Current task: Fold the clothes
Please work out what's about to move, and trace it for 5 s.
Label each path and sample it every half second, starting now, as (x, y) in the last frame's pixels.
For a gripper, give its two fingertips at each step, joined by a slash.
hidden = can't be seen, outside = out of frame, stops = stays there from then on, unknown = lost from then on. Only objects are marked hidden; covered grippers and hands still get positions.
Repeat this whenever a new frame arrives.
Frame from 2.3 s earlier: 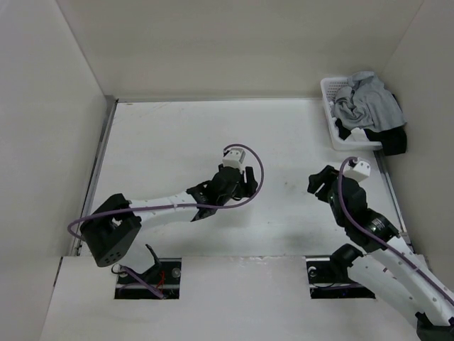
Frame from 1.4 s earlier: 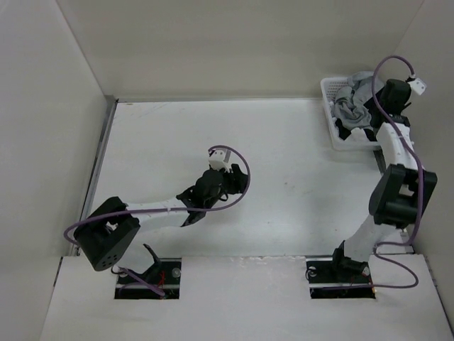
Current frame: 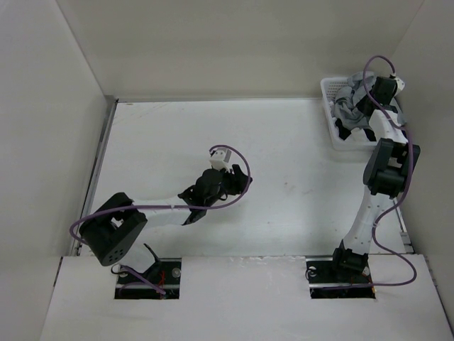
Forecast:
gray tank top: (367, 104) (354, 97) (304, 141) (257, 212) (257, 212) (257, 212) (257, 212) (251, 213) (243, 214) (235, 215) (228, 215)
robot's left gripper: (240, 176)/(251, 178) (238, 175)/(249, 176) (216, 161)/(226, 159) (214, 200)/(221, 199) (219, 237)/(224, 237) (228, 253)/(236, 251) (231, 251)/(236, 248) (233, 247)/(237, 245) (219, 243)/(220, 242) (183, 205)/(184, 204) (189, 206)/(190, 205)
robot's right gripper: (363, 106)/(363, 106) (377, 66)/(377, 66) (317, 84)/(317, 84) (275, 185)/(281, 187) (289, 191)/(294, 194) (285, 189)/(290, 191) (284, 188)/(289, 190) (278, 191)/(283, 193) (283, 192)/(289, 195) (281, 210)/(288, 212) (264, 241)/(271, 242)

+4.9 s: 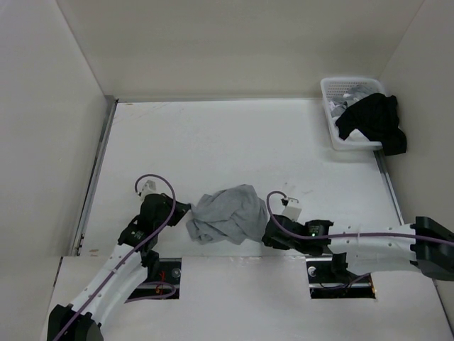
gray tank top: (228, 215) (228, 215) (228, 215) (228, 215) (236, 187) (235, 147) (232, 118) (238, 82) (232, 79) (229, 163) (227, 175)
robot's left gripper: (188, 207)/(189, 206) (193, 205)/(194, 204) (193, 203)/(194, 202) (194, 202)/(195, 201) (193, 168)/(194, 167) (108, 84)/(108, 83) (144, 89)/(145, 87) (149, 35)/(150, 33) (129, 67)/(130, 66) (171, 187)/(172, 186) (172, 187)/(173, 186)
robot's right gripper: (263, 238)/(271, 239) (262, 241)/(267, 242) (259, 240)/(264, 241) (264, 237)/(264, 237) (284, 179)/(284, 179) (384, 69)/(384, 69) (315, 53)/(315, 53) (307, 11)/(307, 11) (323, 51)/(323, 51) (280, 211)/(280, 211) (277, 204)/(277, 204)

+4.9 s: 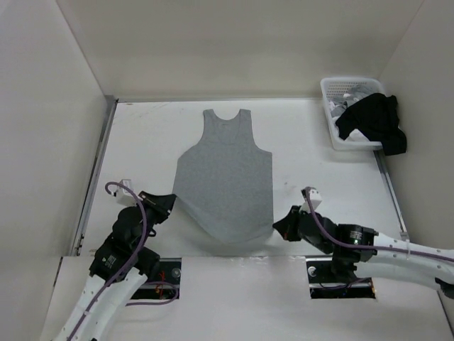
gray tank top: (227, 180) (226, 151) (227, 144) (228, 141) (228, 141) (228, 141) (228, 141) (228, 145) (221, 197) (225, 192) (230, 185)
robot's left gripper: (173, 195)/(174, 194) (170, 127)/(171, 125) (169, 137)/(174, 130) (173, 177)/(179, 170) (179, 169)/(181, 166) (179, 169)/(180, 167) (179, 169)/(180, 167) (179, 163)/(179, 162) (150, 148)/(151, 147) (179, 155)/(179, 154) (180, 139)/(181, 138)
robot's right gripper: (274, 224)/(274, 224) (282, 119)/(282, 119) (276, 122)/(283, 126) (278, 168)/(282, 169) (276, 170)/(281, 173) (274, 172)/(281, 175) (273, 171)/(275, 172) (277, 167)/(277, 167) (300, 167)/(300, 167) (285, 152)/(285, 152) (287, 135)/(287, 135)

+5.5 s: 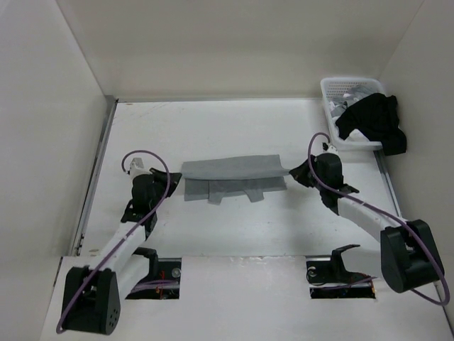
robot's left gripper: (179, 174)/(180, 173) (179, 197)/(181, 195) (200, 197)/(203, 194) (188, 190)/(192, 186) (195, 182)/(200, 179) (209, 180)/(214, 178) (190, 170)/(193, 166) (184, 175)/(190, 170) (179, 187)/(187, 181) (206, 188)/(208, 187) (206, 185)/(208, 184)
robot's right gripper: (291, 171)/(291, 171) (289, 190)/(294, 194) (284, 183)/(292, 187) (271, 181)/(277, 185) (271, 186)/(271, 186) (277, 167)/(277, 167) (212, 164)/(216, 165) (236, 177)/(236, 177) (292, 179)/(293, 179) (234, 172)/(234, 172) (210, 173)/(210, 173)

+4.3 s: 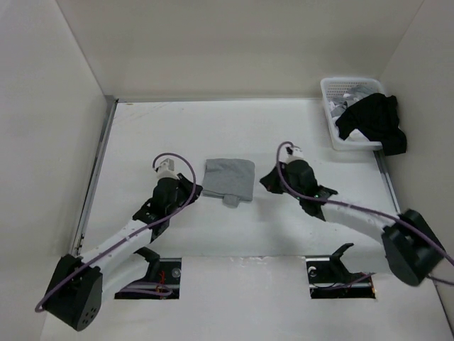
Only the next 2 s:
robot's right gripper: (260, 180)/(260, 180) (218, 174)/(218, 174) (207, 169)/(207, 169) (210, 161)/(210, 161) (215, 156)/(219, 158)

